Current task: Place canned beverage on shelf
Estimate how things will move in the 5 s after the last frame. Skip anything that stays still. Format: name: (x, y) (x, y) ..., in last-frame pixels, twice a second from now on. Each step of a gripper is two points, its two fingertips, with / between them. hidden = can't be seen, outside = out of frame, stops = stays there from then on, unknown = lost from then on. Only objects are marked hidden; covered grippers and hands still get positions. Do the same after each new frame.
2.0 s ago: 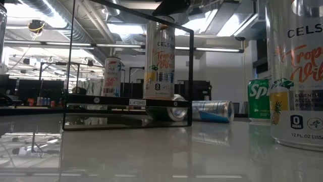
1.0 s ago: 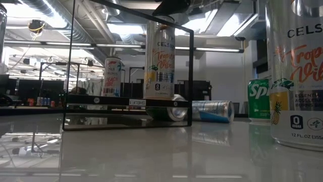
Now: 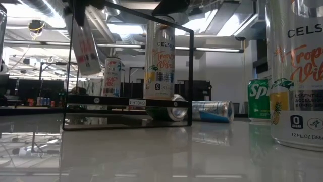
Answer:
white Celsius Peach Vibe can: (82, 43) (87, 72) (86, 76) (87, 77) (88, 77) (91, 77) stops
robot's left gripper: (80, 36)/(82, 28) (87, 60)/(87, 56) (88, 66)/(85, 63) (89, 66)/(86, 64) (91, 67)/(88, 64) (95, 68)/(92, 66) (95, 67)/(93, 67) (101, 60)/(100, 58) (113, 39)/(114, 35) (119, 29)/(122, 22) (135, 13)/(137, 2)
robot's right gripper: (155, 1)/(154, 17) outside/(153, 16) outside/(153, 16) outside/(153, 16) outside/(153, 16) outside/(153, 16) outside/(153, 16) outside/(155, 12) outside/(171, 5) outside/(204, 1) outside

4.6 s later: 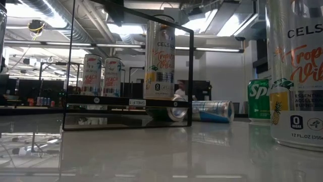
white Celsius Tropical Vibe can: (299, 69) (299, 69) (299, 69) (299, 69) (299, 69) (298, 69) (297, 69) (288, 42) (251, 17) (209, 29) (186, 35)
robot's left gripper: (121, 26)/(123, 19) (137, 10)/outside (141, 1)/outside outside outside outside outside outside outside stops
robot's right gripper: outside outside outside outside/(267, 5) outside/(268, 32) outside/(264, 40) (319, 20)/(270, 42) outside/(259, 20) outside (211, 15)/(199, 22) (188, 21)/(179, 27)

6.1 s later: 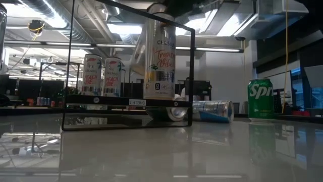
white Celsius Tropical Vibe can: (148, 40) (146, 51) (144, 61) (144, 63) (145, 63) (146, 64) (147, 64) (148, 64) stops
robot's left gripper: outside (105, 16)/(99, 2) (119, 41)/(116, 29) (123, 54)/(122, 44) (126, 61)/(125, 53) (128, 65)/(127, 57) (128, 65)/(127, 57) (127, 63)/(126, 54) stops
robot's right gripper: (163, 20)/(150, 28) (159, 32)/(147, 39) (157, 44)/(145, 49) (155, 44)/(144, 49) (154, 43)/(143, 48) (154, 41)/(140, 47) (155, 40)/(139, 47) (159, 33)/(147, 39) (156, 25)/(149, 36) (146, 20)/(150, 38) (144, 20)/(150, 36)

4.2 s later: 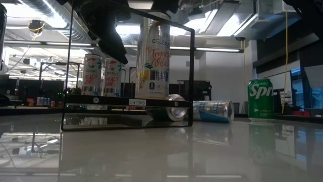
white Celsius Tropical Vibe can: (149, 64) (149, 64) (149, 64) (149, 64) (149, 64) (149, 64) (148, 64) (145, 64) (143, 63) stops
robot's left gripper: (127, 63)/(125, 54) (127, 63)/(125, 54) (127, 63)/(125, 54) (127, 63)/(125, 54) (127, 63)/(125, 54) (127, 63)/(125, 54) (127, 63)/(125, 54) (124, 58)/(121, 48) (122, 49)/(120, 37) (125, 49)/(123, 38) (125, 49)/(124, 39)
robot's right gripper: (148, 20)/(148, 35) (145, 20)/(151, 38) (143, 17)/(149, 34) (143, 24)/(150, 40) (144, 35)/(151, 50) (143, 35)/(150, 49) (144, 37)/(149, 48) (142, 33)/(144, 44) (143, 33)/(142, 43) (143, 31)/(141, 42) (143, 31)/(141, 42)

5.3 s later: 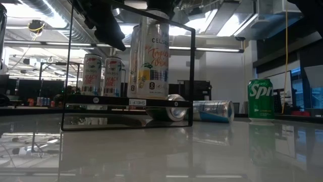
robot's left gripper: (125, 49)/(124, 39) (125, 49)/(124, 39) (125, 50)/(123, 39) (127, 32)/(124, 16) (91, 1)/outside outside outside outside outside outside outside
robot's right gripper: (141, 29)/(140, 41) (138, 25)/(137, 39) (140, 19)/(139, 34) (153, 1)/(150, 19) (179, 9)/(171, 24) (192, 8)/(185, 25) (212, 22)/(202, 38) (208, 11)/(198, 30) stops

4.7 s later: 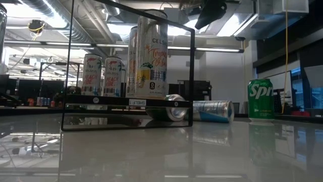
white Celsius Tropical Vibe can: hidden hidden (21, 21) (58, 27) (74, 35) (83, 44) (91, 51) (93, 50) stops
robot's left gripper: outside outside outside (56, 20)/(59, 3) (87, 23)/(91, 7) (91, 27)/(93, 11) (89, 36)/(93, 23) (93, 38)/(98, 22) (94, 38)/(99, 21) (94, 40)/(99, 19) (93, 33)/(100, 8)

